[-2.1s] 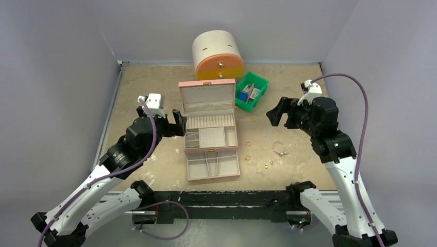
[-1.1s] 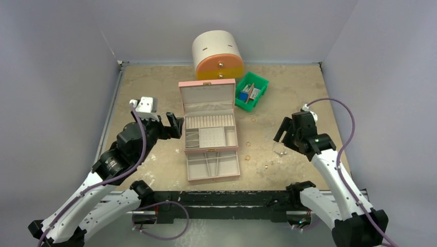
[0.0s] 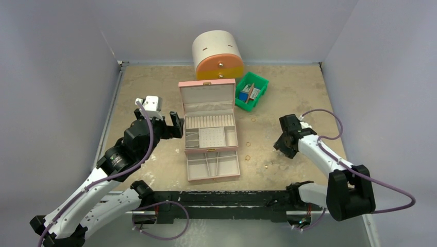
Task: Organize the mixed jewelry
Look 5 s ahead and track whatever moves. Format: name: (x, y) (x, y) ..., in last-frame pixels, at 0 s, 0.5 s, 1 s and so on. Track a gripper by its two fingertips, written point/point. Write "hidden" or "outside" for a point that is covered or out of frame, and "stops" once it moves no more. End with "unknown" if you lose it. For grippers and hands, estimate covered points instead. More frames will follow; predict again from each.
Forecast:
silver bracelet: (279, 149) hidden hidden hidden hidden (227, 166) (227, 167) (227, 167) (227, 167) (227, 167) hidden
robot's right gripper: (278, 149)/(286, 154) (280, 152)/(284, 155) (282, 153)/(282, 153) (279, 142)/(280, 142) (252, 148)/(252, 148) (234, 167)/(234, 166) (232, 166)/(232, 166) (234, 166)/(234, 166) (231, 165)/(236, 162) (228, 162)/(235, 159) (218, 180)/(225, 177)

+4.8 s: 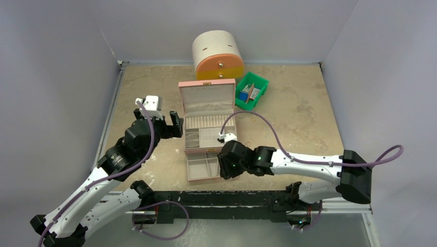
pink jewelry box with drawer: (210, 130) (210, 130) (210, 130) (209, 128) (209, 126) (209, 123) (209, 119) stops
robot's right gripper: (221, 174)/(227, 171) (214, 184)/(221, 181) (214, 182)/(220, 180) (213, 179)/(218, 178) (212, 173)/(216, 173) (212, 163)/(216, 163) (210, 154)/(215, 154) (210, 153)/(215, 153) (209, 151)/(215, 150) (219, 152)/(226, 151) (239, 137)/(246, 136)

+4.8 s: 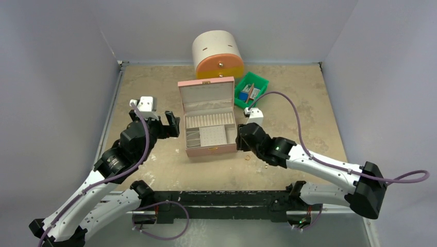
pink jewelry box with drawer: (208, 117) (208, 117) (208, 117) (206, 117) (199, 117) (195, 119) stops
robot's right gripper: (236, 140)/(244, 139) (235, 132)/(242, 131) (235, 131)/(239, 131) (236, 129)/(236, 129) (227, 124)/(227, 124) (222, 125)/(224, 124) (225, 118)/(231, 115) (244, 146)/(250, 144) (244, 153)/(249, 152) (242, 155)/(245, 155) (244, 159)/(247, 158)

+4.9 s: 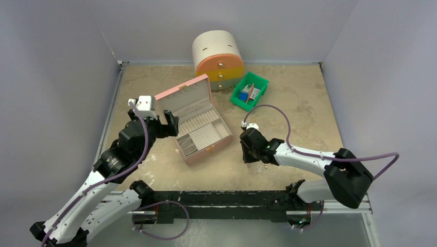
robot's right gripper: (244, 158)/(247, 157) (244, 158)/(246, 158) (244, 159)/(245, 159) (241, 155)/(241, 155) (240, 148)/(241, 148) (244, 148)/(247, 149) (243, 154)/(246, 155) (241, 153)/(244, 154) stops

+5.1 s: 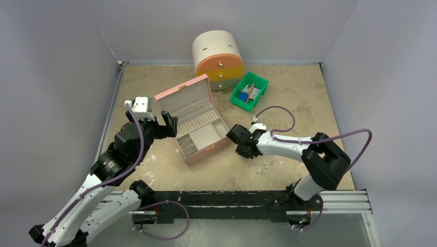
small gold ring: hidden hidden hidden hidden (207, 141) (206, 140) (207, 141) (207, 143) (208, 147) (207, 151) (205, 152)
robot's left gripper: (154, 116)/(176, 117) (156, 116)/(179, 117) (173, 122)/(191, 122) (197, 137)/(206, 137) (203, 138)/(207, 139) (205, 139)/(206, 140) (206, 140)/(206, 140) (205, 142)/(206, 142) (207, 148)/(207, 148) (206, 152)/(206, 152) (205, 152)/(205, 153)
robot's right gripper: (243, 152)/(243, 152) (244, 150)/(244, 150) (234, 140)/(234, 140) (214, 135)/(214, 135) (209, 138)/(209, 138) (207, 137)/(207, 137) (207, 138)/(208, 137) (212, 145)/(217, 140) (214, 157)/(217, 148) (208, 157)/(211, 148) (206, 154)/(207, 148)

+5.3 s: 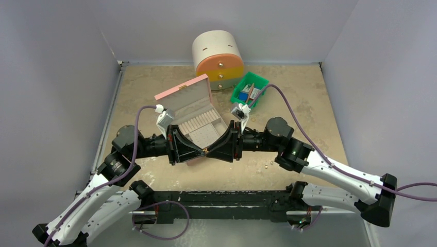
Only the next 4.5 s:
robot's left gripper: (205, 152)/(205, 152) (205, 151)/(205, 152) (205, 150)/(205, 152) (189, 135)/(197, 142) (161, 126)/(173, 128) (148, 126)/(162, 124) (145, 126)/(159, 124) stops
robot's right gripper: (206, 153)/(207, 149) (206, 151)/(206, 149) (206, 151)/(206, 151) (210, 142)/(210, 142) (215, 128)/(215, 128) (206, 118)/(206, 118) (202, 118)/(202, 118) (201, 117)/(201, 117) (202, 120)/(202, 120) (202, 120)/(202, 120)

